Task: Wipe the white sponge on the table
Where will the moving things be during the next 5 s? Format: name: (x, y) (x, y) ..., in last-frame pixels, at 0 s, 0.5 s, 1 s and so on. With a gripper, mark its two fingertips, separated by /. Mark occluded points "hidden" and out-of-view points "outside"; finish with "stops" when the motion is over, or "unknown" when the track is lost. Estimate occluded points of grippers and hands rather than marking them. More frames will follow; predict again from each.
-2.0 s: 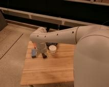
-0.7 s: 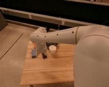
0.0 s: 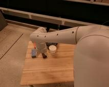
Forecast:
robot's right gripper: (38, 58)/(49, 57) (36, 54)/(47, 52) (31, 49)/(42, 46) (29, 49)/(40, 46) (28, 48)/(38, 45) (28, 48)/(38, 45) (29, 53)/(38, 49) (29, 52)/(38, 49) (29, 52)/(37, 49) (30, 54)/(38, 51) (30, 54)/(38, 51)

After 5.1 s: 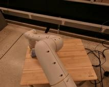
blue-grey sponge: (34, 53) (34, 54) (34, 55) (31, 56) (31, 58) hidden hidden hidden hidden hidden hidden
robot's right gripper: (30, 54)/(38, 51) (32, 53)/(35, 52) (33, 53)/(33, 53) (30, 55)/(31, 55) (31, 57)/(31, 57) (35, 56)/(36, 56) (39, 54)/(40, 53) (37, 52)/(37, 52) (33, 52)/(34, 51) (29, 52)/(29, 52) (26, 54)/(27, 54)

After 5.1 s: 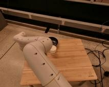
blue-grey sponge: hidden (36, 57) (37, 56) hidden hidden hidden hidden hidden (31, 57) (36, 56) (38, 55)
robot's right gripper: (27, 55)/(27, 55) (31, 57)/(32, 56) (37, 55)/(37, 55) (36, 54)/(36, 54) (35, 51)/(35, 51) (31, 52)/(31, 51) (28, 52)/(28, 51) (25, 53)/(25, 52) (28, 57)/(29, 57) (34, 54)/(35, 54) (36, 54)/(36, 54)

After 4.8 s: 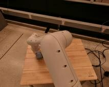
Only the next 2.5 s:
robot's right gripper: (37, 54)/(37, 54) (35, 54)/(35, 54) (36, 52)/(37, 52) (34, 52)/(35, 52) (32, 52)/(33, 52) (28, 53)/(28, 52)

